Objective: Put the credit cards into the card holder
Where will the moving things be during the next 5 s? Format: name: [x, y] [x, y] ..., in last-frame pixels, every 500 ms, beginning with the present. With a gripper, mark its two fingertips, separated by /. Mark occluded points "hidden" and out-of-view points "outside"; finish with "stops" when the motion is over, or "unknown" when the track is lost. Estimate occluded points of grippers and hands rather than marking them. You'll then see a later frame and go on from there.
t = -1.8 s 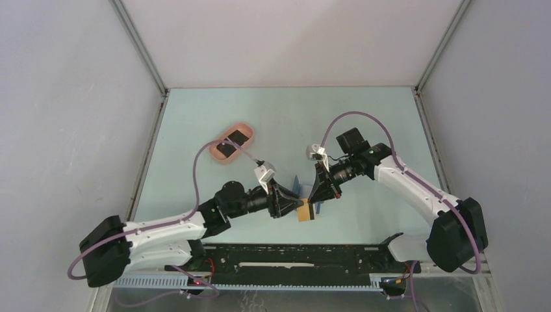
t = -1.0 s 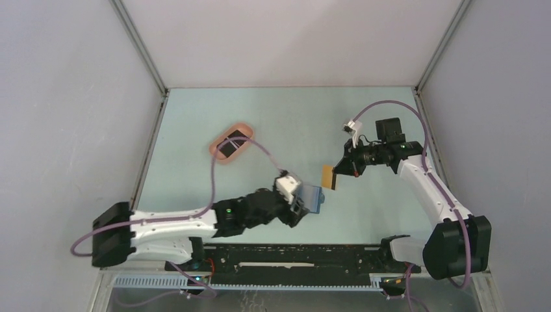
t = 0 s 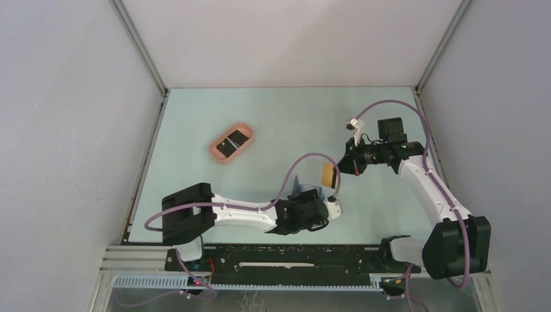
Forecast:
orange credit card with black stripe: [330, 176] [330, 176] [325, 179] [319, 179] [314, 177] [317, 176] [321, 177] [323, 175] [324, 175] [322, 177] [315, 180]
robot's left gripper: [300, 196]/[306, 213] [302, 192]/[306, 200] [297, 195]/[298, 196] [288, 191]/[288, 191] [288, 192]/[292, 195] [280, 182]/[294, 198] [282, 183]/[296, 193] [288, 187]/[289, 188] [294, 188]/[294, 188] [296, 192]/[296, 192] [297, 196]/[297, 196]
robot's right gripper: [334, 169]/[334, 169] [334, 169]/[334, 169] [331, 171]/[331, 171] [324, 173]/[324, 173] [322, 168]/[322, 168] [323, 168]/[323, 168] [327, 169]/[327, 169] [329, 169]/[329, 169] [331, 169]/[331, 169] [328, 170]/[328, 170] [319, 174]/[319, 174]

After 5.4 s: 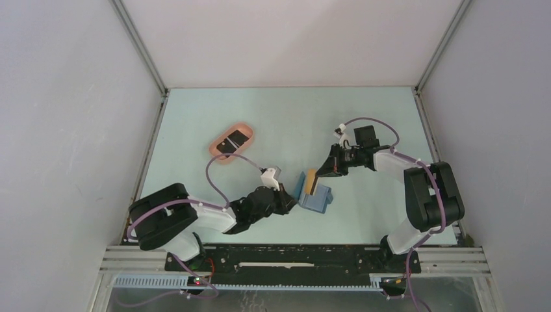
orange credit card with black stripe: [311, 182] [309, 185] [306, 188] [303, 190] [303, 188] stops
robot's left gripper: [297, 200]/[297, 200] [293, 206]/[298, 206] [284, 201]/[291, 202] [296, 204]/[303, 205] [305, 201]/[311, 201] [296, 193]/[303, 193] [292, 190]/[300, 189] [293, 194]/[300, 192] [296, 193]/[298, 192] stops
robot's right gripper: [316, 175]/[316, 175] [313, 178]/[313, 178] [310, 182]/[310, 182] [309, 182]/[309, 182] [308, 181]/[308, 181] [309, 180]/[309, 180] [308, 180]/[308, 180] [307, 179]/[307, 179] stops

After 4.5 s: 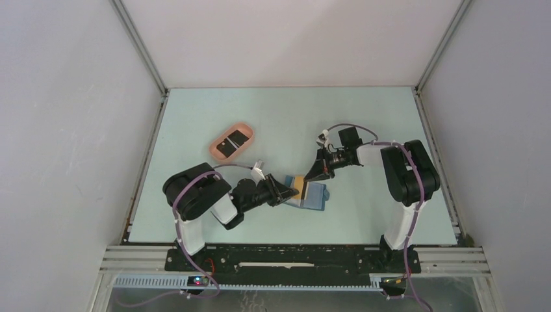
robot's left gripper: [297, 192]/[298, 191] [296, 190]/[296, 190] [289, 192]/[289, 192] [287, 197]/[287, 197] [290, 198]/[290, 198] [292, 197]/[292, 197] stops
robot's right gripper: [304, 180]/[304, 180] [304, 179]/[304, 179] [305, 178]/[307, 179] [306, 180]/[306, 180] [312, 189]/[312, 189] [315, 191]/[315, 191] [315, 192]/[315, 192] [316, 191]/[316, 191] [317, 190]/[317, 189] [310, 183]/[312, 180] [305, 182]/[311, 175]

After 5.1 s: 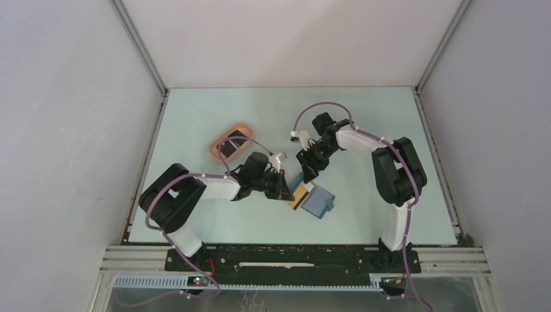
robot's left gripper: [294, 199]/[294, 199] [295, 198]/[295, 198] [297, 197]/[297, 197] [296, 198]/[296, 198] [295, 195]/[295, 195] [298, 201]/[298, 201] [298, 203]/[298, 203] [300, 204]/[300, 204] [304, 203]/[304, 203] stops
robot's right gripper: [305, 182]/[310, 176] [303, 180]/[304, 178] [300, 182]/[301, 181] [299, 183]/[300, 183] [299, 184]/[300, 183] [299, 184]/[300, 183] [299, 184]/[299, 184] [299, 185]/[299, 184] [300, 182]/[303, 177] [323, 190]/[322, 182] [335, 204]/[331, 192]

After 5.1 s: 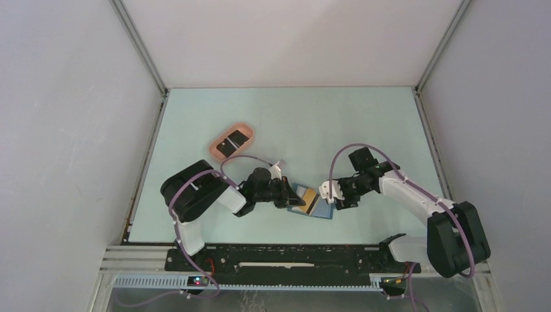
robot's right gripper: [336, 206]/[332, 194] [335, 208]/[330, 200] [333, 209]/[329, 203] [332, 210]/[329, 204] [332, 210]/[329, 205] [330, 213]/[326, 205] [316, 197]/[316, 194] [303, 192]/[303, 192] [302, 198]/[302, 198] stops

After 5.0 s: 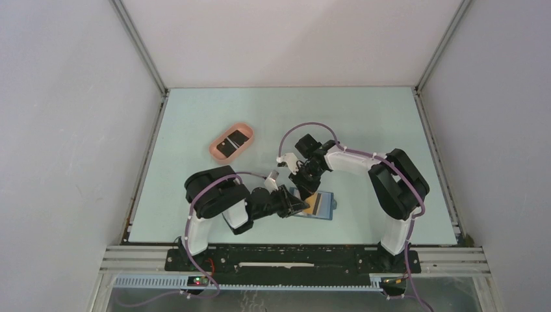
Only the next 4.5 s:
robot's left gripper: [307, 206]/[309, 205] [307, 206]/[310, 205] [307, 207]/[309, 205] [307, 207]/[309, 205] [305, 207]/[308, 206] [296, 198]/[300, 199] [264, 168]/[282, 176] [287, 192]/[303, 202] [309, 201]/[322, 210] [312, 202]/[328, 214]
robot's right gripper: [302, 199]/[302, 199] [301, 199]/[301, 199] [307, 202]/[307, 202] [310, 202]/[310, 202] [314, 187]/[314, 187] [335, 188]/[341, 167] [336, 195]/[340, 174] [337, 194]/[343, 175] [338, 193]/[346, 176] [338, 193]/[347, 178]

